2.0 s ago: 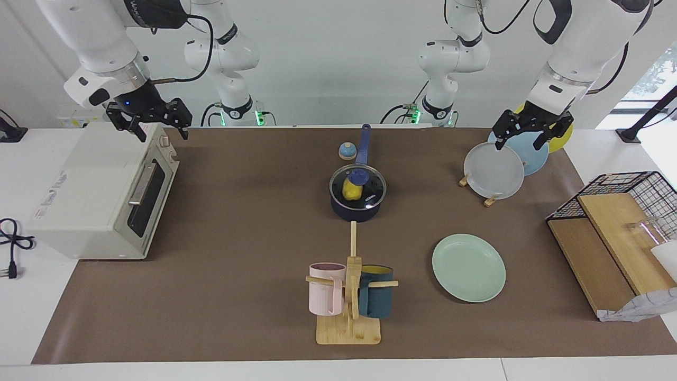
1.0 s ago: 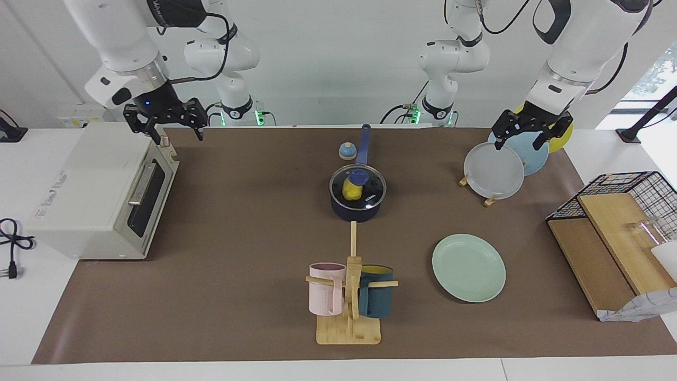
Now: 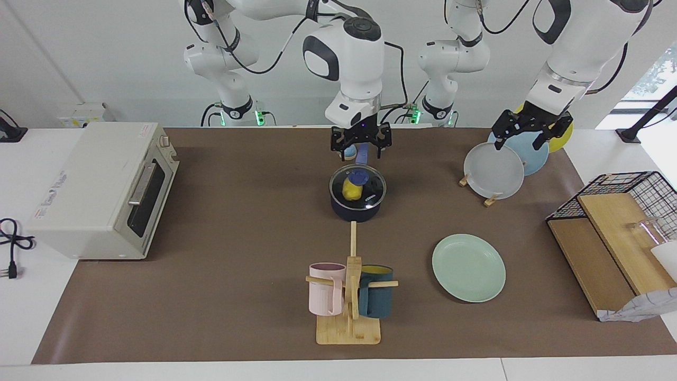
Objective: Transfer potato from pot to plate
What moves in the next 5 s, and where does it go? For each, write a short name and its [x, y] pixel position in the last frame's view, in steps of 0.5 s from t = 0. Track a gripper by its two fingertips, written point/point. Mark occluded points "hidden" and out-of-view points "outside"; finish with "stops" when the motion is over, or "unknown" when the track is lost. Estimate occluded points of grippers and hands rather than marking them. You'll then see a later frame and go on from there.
glass lid with blue knob: [358, 186] [358, 186] [358, 186] [358, 186] [353, 187] [304, 203] [244, 217] [211, 226] stops
robot's left gripper: [500, 147]/[536, 147] [500, 147]/[536, 147] [501, 148]/[536, 147] [501, 148]/[536, 147] [501, 148]/[536, 147] [484, 148]/[520, 148] [391, 159]/[422, 157] [349, 186]/[376, 183] [343, 187]/[370, 184] [338, 186]/[365, 184] [339, 188]/[365, 185]
robot's right gripper: [344, 161]/[376, 158] [345, 182]/[375, 178] [344, 181]/[372, 177] [347, 180]/[368, 177] [346, 179]/[365, 177] [292, 194]/[314, 192] [214, 209]/[237, 204] [194, 217]/[216, 213] [191, 216]/[219, 211] [172, 194]/[207, 190] [156, 143]/[195, 142]

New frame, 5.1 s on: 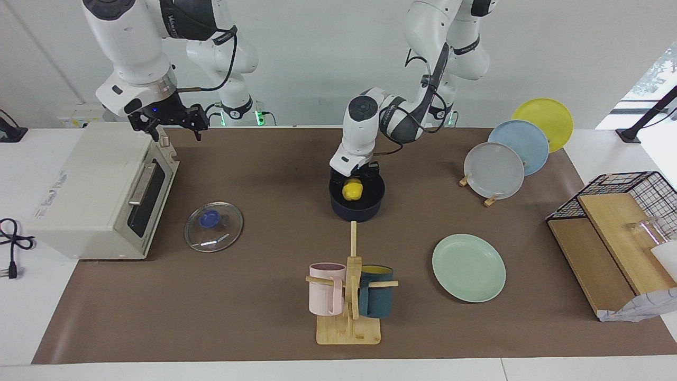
yellow potato: [352, 188] [356, 190] [362, 189] [383, 188] [449, 211] [467, 242] [465, 253] stops
robot's left gripper: [340, 188]/[364, 186] [344, 189]/[361, 187] [350, 192]/[367, 189] [373, 183]/[393, 180] [445, 208]/[464, 204] [458, 240]/[477, 237] [457, 251]/[475, 248] [455, 251]/[481, 248] [474, 234]/[505, 231] [501, 169]/[536, 167] [493, 136]/[527, 134]
robot's right gripper: [158, 138]/[197, 137] [145, 128]/[183, 129] stops

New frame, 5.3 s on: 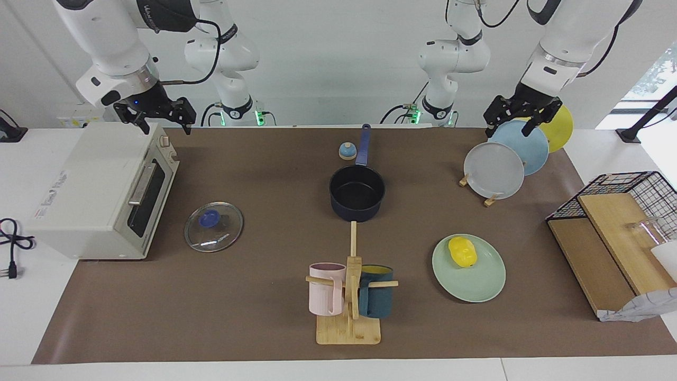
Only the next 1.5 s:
robot's left gripper: [491, 135]/[525, 134] [500, 126]/[535, 123] [494, 141]/[528, 138] [494, 142]/[529, 139]

